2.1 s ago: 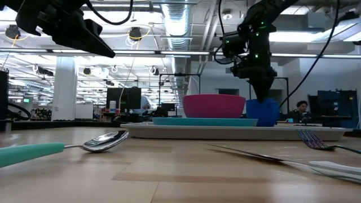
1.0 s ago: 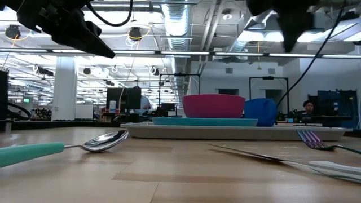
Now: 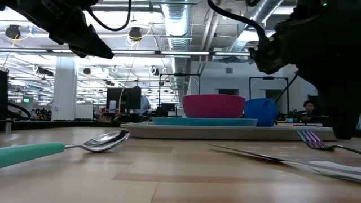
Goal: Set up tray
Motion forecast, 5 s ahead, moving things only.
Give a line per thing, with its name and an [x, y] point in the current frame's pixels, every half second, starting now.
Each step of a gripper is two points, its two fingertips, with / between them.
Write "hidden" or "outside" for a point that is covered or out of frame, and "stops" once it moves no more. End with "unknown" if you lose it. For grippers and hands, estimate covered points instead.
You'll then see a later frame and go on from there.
pink-handled fork: [327, 144] [327, 144] [326, 144] [325, 144] [319, 145] [319, 105] [312, 80] [291, 99] [280, 116] hidden hidden
pink bowl: [214, 107] [214, 107] [214, 107] [214, 107] [214, 107] [214, 107] [214, 107] [214, 107] [212, 107] [206, 108] [201, 108]
robot's left gripper: [113, 56]/[111, 53] [112, 55]/[109, 53] [116, 42]/[110, 38] [134, 63]/[130, 61] [132, 67]/[127, 65] stops
robot's right gripper: [348, 141]/[349, 136] [325, 139]/[338, 136] [336, 156]/[356, 152] [340, 153]/[348, 152] [346, 153]/[347, 153] [329, 110]/[330, 110] [277, 53]/[277, 53] [273, 100]/[273, 100] [264, 116]/[264, 116] [264, 128]/[266, 128] [257, 113]/[264, 113]

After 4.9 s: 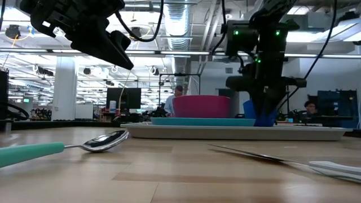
robot's left gripper: [132, 67]/[127, 65] [132, 67]/[127, 65] [132, 66]/[127, 65] [123, 61]/[116, 57] [88, 104]/[85, 96] [113, 136]/[112, 130] [108, 135]/[108, 128] [107, 136]/[107, 130] [107, 118]/[106, 110] [104, 142]/[105, 138] [113, 137]/[113, 132]
robot's right gripper: [258, 117]/[265, 117] [242, 77]/[249, 81] [277, 77]/[285, 95] [284, 90]/[288, 103] [269, 102]/[270, 107] [255, 102]/[255, 105] [254, 102]/[254, 105] [252, 101]/[254, 105] [252, 102]/[254, 105] [249, 100]/[251, 104] [248, 99]/[250, 103]

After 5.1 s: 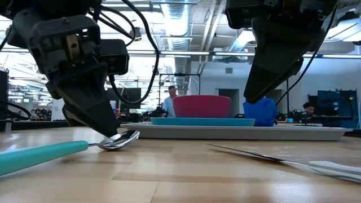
green-handled spoon: [60, 151] [62, 151] [65, 149] [69, 143] [80, 120] [100, 99] [103, 84] [118, 79] [166, 84] [255, 75] [306, 77]
robot's left gripper: [115, 135]/[116, 130] [125, 134]/[125, 129] [135, 143]/[135, 137] [136, 135]/[136, 135] [161, 70]/[161, 70] [157, 47]/[157, 47] [159, 21]/[159, 21] [159, 7]/[159, 7] [158, 7]/[158, 5] [158, 3]/outside [158, 5]/outside
robot's right gripper: [248, 99]/[250, 103] [248, 99]/[250, 103] [248, 99]/[250, 103] [246, 98]/[248, 102] [196, 55]/[203, 60] [161, 35]/[168, 43] [145, 17]/[151, 29] [150, 25]/[150, 27] [156, 32]/[156, 32] [224, 19]/[224, 19] [286, 48]/[286, 48]

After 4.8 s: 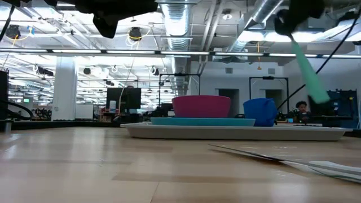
green-handled spoon: [308, 70] [303, 86] [297, 102] [294, 114] [292, 120] [292, 123] [292, 124] stops
robot's left gripper: [158, 5]/outside [158, 6]/outside [161, 10]/[161, 3] [160, 14]/[160, 7] [161, 15]/[161, 8] [163, 12]/[162, 4] [164, 16]/[163, 9] [163, 18]/[163, 11] [160, 29]/[159, 23] [164, 43]/[163, 38] [160, 53]/[159, 48]
robot's right gripper: [281, 33]/[281, 33] [279, 77]/[279, 77] [272, 85]/[272, 85] [266, 109]/[266, 109] [265, 117]/[265, 117] [265, 117]/[267, 118] [272, 100]/[275, 102] [272, 34]/[272, 44] [308, 43]/[306, 64] [329, 43]/[329, 61] [338, 121]/[336, 131]

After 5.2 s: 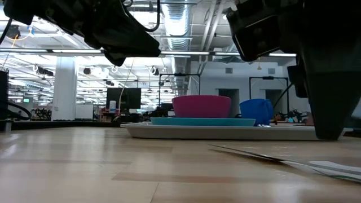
white-handled knife: [305, 164] [305, 164] [309, 164] [313, 163] [318, 160] [319, 160] [312, 157] [301, 155] [294, 155] [297, 114] [301, 106]
robot's left gripper: [160, 52]/[159, 48] [160, 53]/[159, 48] [159, 54]/[158, 49] [159, 55]/[158, 51] stops
robot's right gripper: [332, 130]/[331, 140] [316, 142]/[317, 149] [324, 164]/[324, 170] outside outside outside outside outside outside outside [300, 62]/[300, 62]

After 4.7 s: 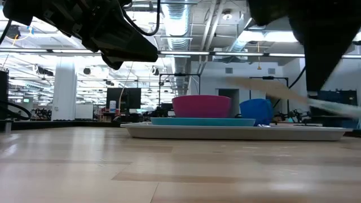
white-handled knife: [298, 98] [303, 111] [308, 124] [312, 138] [311, 139] [310, 141] [310, 135] [311, 117] [311, 99] [302, 104] [289, 116]
robot's left gripper: [157, 58]/[156, 54] [156, 59]/[154, 55] [155, 60]/[153, 55] [153, 63]/[152, 58] [152, 65]/[150, 61] [152, 65]/[150, 61] [151, 66]/[150, 62] [151, 66]/[150, 62] [150, 66]/[149, 61] [150, 65]/[148, 60] [150, 64]/[147, 58]
robot's right gripper: [321, 101]/[321, 101] [286, 69]/[286, 69] [298, 77]/[299, 80] [303, 131]/[302, 125] [291, 140]/[295, 133] [296, 150]/[297, 145] [301, 139]/[301, 139] [311, 100]/[311, 100] [288, 97]/[288, 97] [277, 96]/[277, 96] [276, 123]/[276, 123]

